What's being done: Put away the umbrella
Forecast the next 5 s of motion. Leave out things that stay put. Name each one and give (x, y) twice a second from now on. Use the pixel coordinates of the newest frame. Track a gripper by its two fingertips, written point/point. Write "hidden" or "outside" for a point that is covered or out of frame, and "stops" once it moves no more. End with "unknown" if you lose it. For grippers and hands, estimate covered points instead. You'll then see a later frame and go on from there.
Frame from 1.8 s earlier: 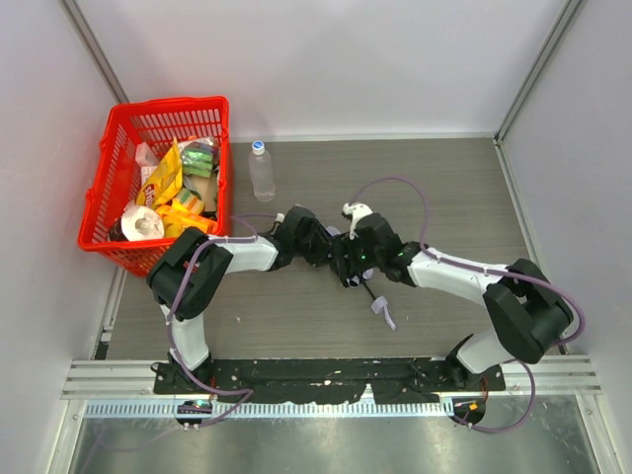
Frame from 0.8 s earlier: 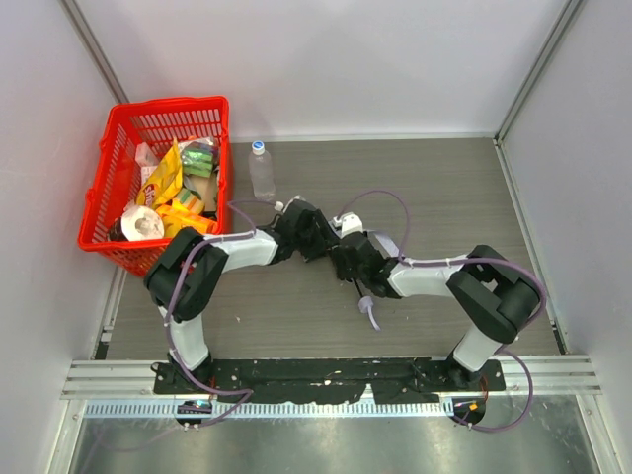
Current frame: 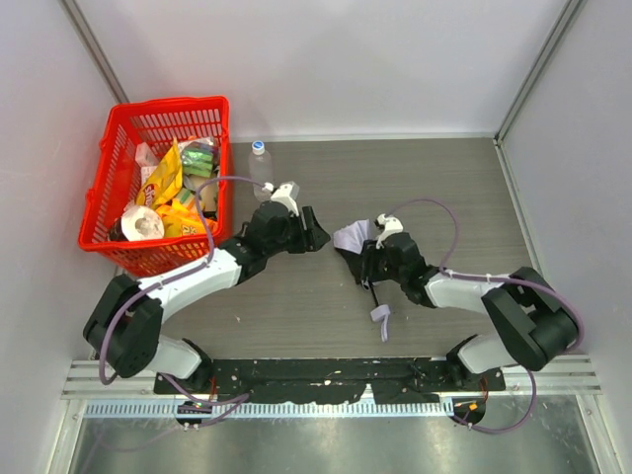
lavender and black folding umbrella: (362, 262) (370, 257) (376, 253) (377, 251) (378, 251) (377, 242) (376, 234) (377, 226) (374, 219) (374, 210) (377, 202)
robot's left gripper: (312, 237)/(329, 236) (330, 230)/(350, 240) (339, 219)/(360, 239) (345, 219)/(357, 240) (353, 222)/(354, 223) (363, 230)/(364, 230) (375, 252)/(376, 253) (328, 232)/(344, 240) (326, 223)/(347, 227) (332, 222)/(333, 222) (310, 210)/(327, 214)
robot's right gripper: (354, 266)/(364, 265) (368, 259)/(378, 259) (369, 255)/(378, 255) (368, 251)/(376, 250) (370, 256)/(379, 255) (373, 238)/(382, 240) (370, 229)/(378, 231) (377, 227)/(386, 225) (372, 227)/(380, 221) (372, 219)/(380, 212) (385, 205)/(395, 199)

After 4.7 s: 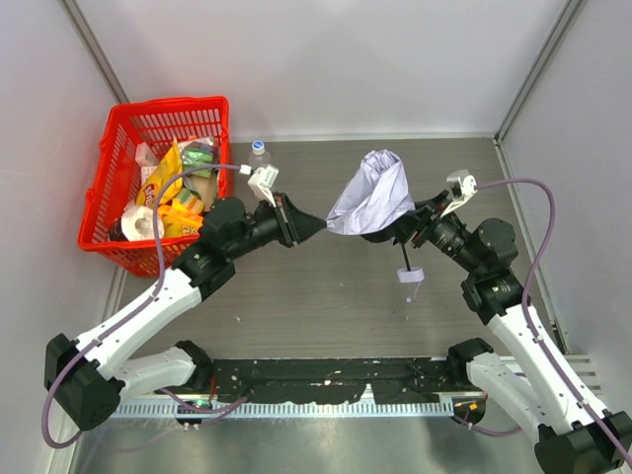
lavender and black folding umbrella: (376, 203) (379, 200) (381, 199) (382, 200) (382, 200) (361, 271) (360, 275) (360, 275) (360, 275) (359, 279) (359, 282)
robot's left gripper: (323, 220)/(325, 221) (320, 200)/(331, 202) (340, 219)/(358, 226) (351, 218)/(367, 223) (352, 226)/(353, 226) (339, 236)/(339, 236) (317, 240)/(338, 243) (332, 230)/(356, 233) (338, 267)/(358, 270) (358, 255)/(368, 258) (342, 306)/(349, 307)
robot's right gripper: (382, 211)/(391, 205) (385, 206)/(395, 201) (385, 206)/(395, 201) (384, 206)/(394, 201) (388, 203)/(399, 200) (390, 194)/(390, 194) (390, 234)/(399, 235) (391, 258)/(412, 263) (398, 233)/(417, 234) (361, 283)/(372, 281) (357, 233)/(379, 227)

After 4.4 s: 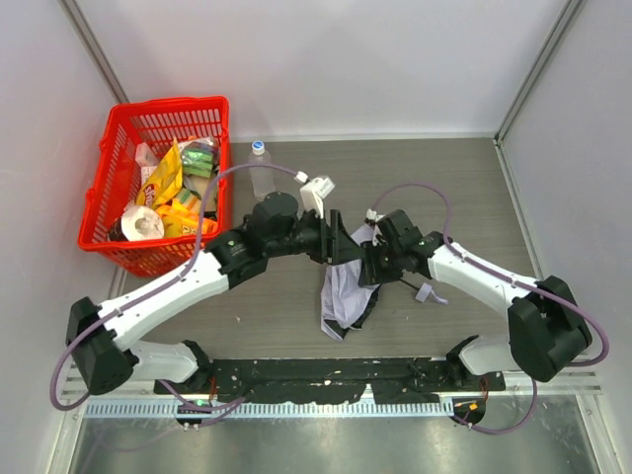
lavender and black folding umbrella: (358, 278) (359, 282) (360, 285) (360, 288) (358, 284) (383, 241) (414, 167) (361, 239) (358, 241) (351, 252) (347, 253)
robot's left gripper: (354, 250)/(366, 254) (343, 306)/(350, 307) (333, 314)/(340, 315) (329, 316)/(335, 317) (323, 310)/(329, 310) (309, 262)/(319, 264) (304, 263)/(315, 265) (301, 267)/(312, 268) (297, 266)/(308, 267) (301, 276)/(318, 273) (307, 279)/(321, 256)
robot's right gripper: (360, 283)/(371, 281) (360, 233)/(382, 229) (354, 265)/(373, 250) (347, 283)/(364, 264) (352, 276)/(354, 274) (389, 221)/(396, 216) (389, 176)/(392, 171) (353, 255)/(354, 249) (339, 257)/(341, 249) (332, 264)/(335, 257) (326, 267)/(329, 262)

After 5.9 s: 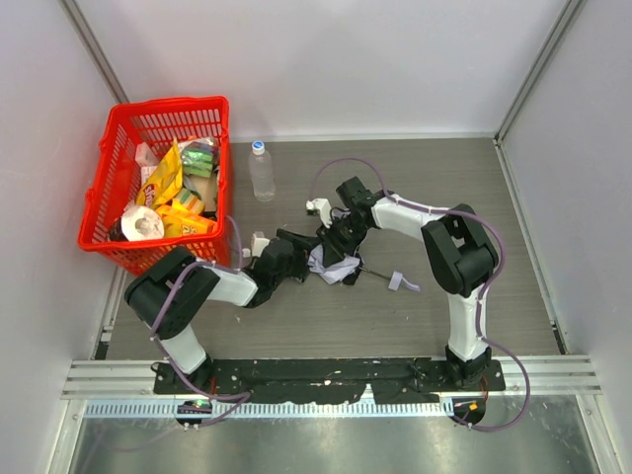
robot's left gripper: (312, 259)/(317, 238) (317, 249)/(318, 247) (320, 253)/(321, 251) (320, 253)/(321, 250) (316, 251)/(318, 248) (309, 255)/(319, 240) (309, 256)/(325, 232) (314, 251)/(322, 242) (320, 246)/(321, 244) stops
robot's right gripper: (326, 269)/(329, 264) (329, 267)/(333, 260) (337, 274)/(353, 254) (338, 280)/(353, 256) (340, 264)/(343, 258) (334, 264)/(339, 258) (326, 267)/(331, 263) (325, 266)/(330, 263) (325, 263)/(344, 253) (315, 263)/(339, 244) (324, 265)/(346, 250)

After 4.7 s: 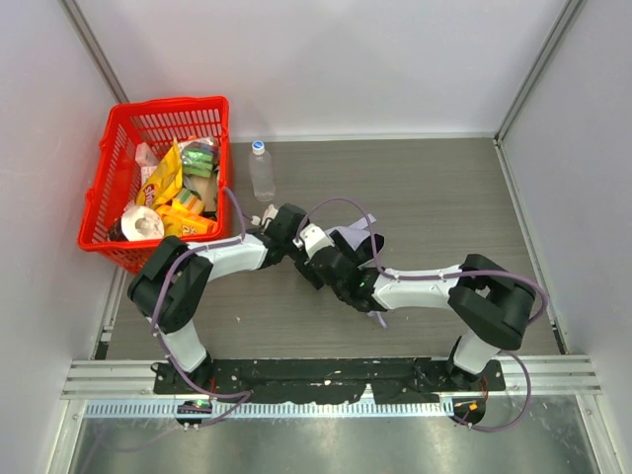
robot's left gripper: (317, 249)/(319, 247) (316, 250)/(318, 248) (306, 260)/(326, 238) (317, 260)/(337, 238) (326, 252)/(330, 248) (330, 254)/(334, 250) (329, 255)/(333, 251) (326, 251)/(331, 246) (313, 259)/(337, 240) (322, 254)/(326, 250) (325, 256)/(330, 252)
robot's right gripper: (316, 265)/(339, 247) (329, 260)/(335, 257) (331, 260)/(337, 256) (328, 265)/(332, 264) (331, 264)/(335, 264) (335, 260)/(356, 252) (330, 267)/(353, 251) (338, 258)/(342, 256) (333, 263)/(339, 260) (332, 267)/(337, 264) (339, 264)/(358, 258)

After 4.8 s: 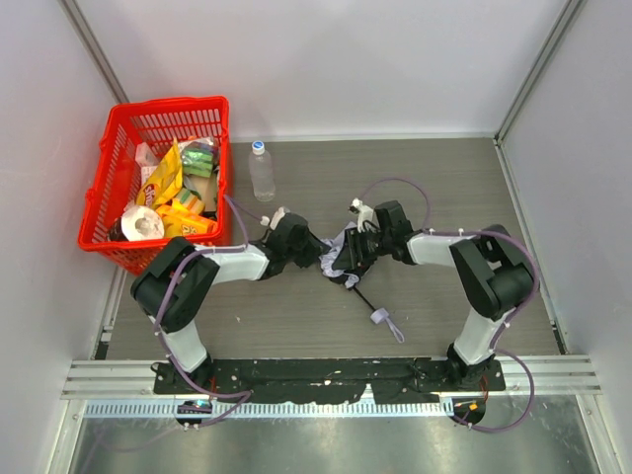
robot's left gripper: (323, 255)/(328, 250) (324, 257)/(329, 252) (321, 259)/(326, 254) (318, 255)/(323, 249) (307, 259)/(329, 239) (311, 261)/(332, 243) (318, 263)/(335, 244) (324, 261)/(330, 252) (323, 264)/(330, 255) (319, 264)/(327, 254) (315, 265)/(332, 246)
robot's right gripper: (333, 268)/(341, 266) (331, 258)/(354, 244) (326, 273)/(347, 257) (329, 266)/(336, 261) (325, 267)/(331, 262) (326, 266)/(331, 264) (325, 266)/(329, 264) (326, 268)/(332, 266) (322, 271)/(343, 255) (328, 271)/(338, 263) (328, 269)/(336, 263)

